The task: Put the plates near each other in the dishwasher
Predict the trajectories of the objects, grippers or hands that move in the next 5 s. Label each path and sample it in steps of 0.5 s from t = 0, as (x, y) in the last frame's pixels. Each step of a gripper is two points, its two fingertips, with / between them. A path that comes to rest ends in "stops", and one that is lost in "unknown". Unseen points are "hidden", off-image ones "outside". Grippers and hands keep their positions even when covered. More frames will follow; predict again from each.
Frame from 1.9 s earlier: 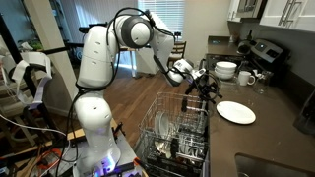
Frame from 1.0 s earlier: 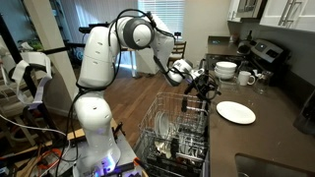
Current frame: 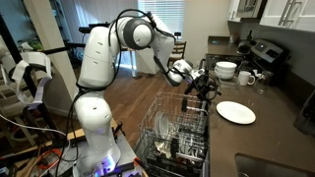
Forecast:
white plate: (236, 113) (236, 113) (236, 113) (237, 113) (237, 112) (238, 112) (238, 110) (231, 104) (221, 100) (218, 97) (215, 99)
gripper: (221, 95)/(212, 103) (223, 96)/(214, 104) (226, 98)/(218, 105) (228, 98)/(218, 106) (227, 103)/(222, 107) (225, 105)/(224, 106) (223, 103)/(222, 103) (217, 97)/(216, 97) (208, 94)/(207, 95) (204, 92)/(203, 92) (202, 94)/(201, 94)

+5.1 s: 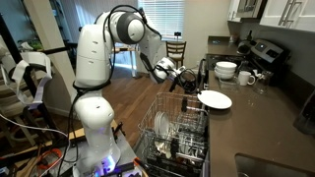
white plate: (215, 99) (208, 100) (203, 100) (200, 100) (195, 97) (189, 99) (188, 102) (188, 106) (184, 106) (181, 104) (178, 106)
gripper: (201, 94)/(201, 94) (195, 94)/(195, 94) (192, 95)/(192, 95) (187, 96)/(187, 96) (183, 94)/(183, 95) (178, 95)/(178, 95) (177, 97)/(177, 97) (178, 98)/(178, 98) (176, 99)/(175, 99) (172, 95)/(172, 95) (172, 96)/(172, 96)

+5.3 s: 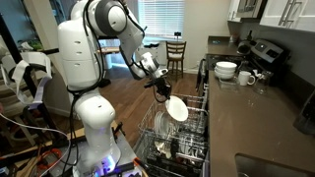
white plate: (177, 109) (171, 112) (171, 112) (170, 114) (169, 115) (167, 116) (166, 118) (165, 119) (165, 120) (165, 122) (165, 123)
gripper: (170, 99)/(169, 99) (165, 101)/(165, 101) (165, 101)/(164, 102) (164, 103)/(164, 103) (166, 103)/(166, 103) (163, 103)/(162, 103) (163, 106)/(162, 106) (163, 106)/(162, 106) (162, 107)/(162, 107) (162, 108)/(161, 108) (164, 111)/(163, 110)

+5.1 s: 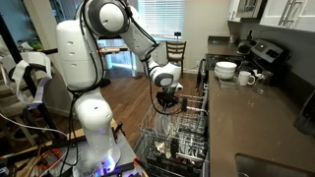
gripper: (164, 111)/(164, 111) (167, 113)/(166, 112) (168, 114)/(167, 114) (167, 116)/(167, 116) (167, 118)/(167, 117) (168, 117)/(167, 117) (167, 116)/(166, 116) stops

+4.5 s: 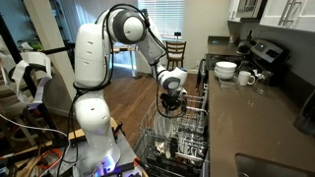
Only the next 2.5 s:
gripper: (167, 114)/(166, 113) (167, 114)/(166, 113) (167, 114)/(166, 114) (167, 116)/(166, 115) (168, 115)/(162, 111) (170, 107)/(159, 103)

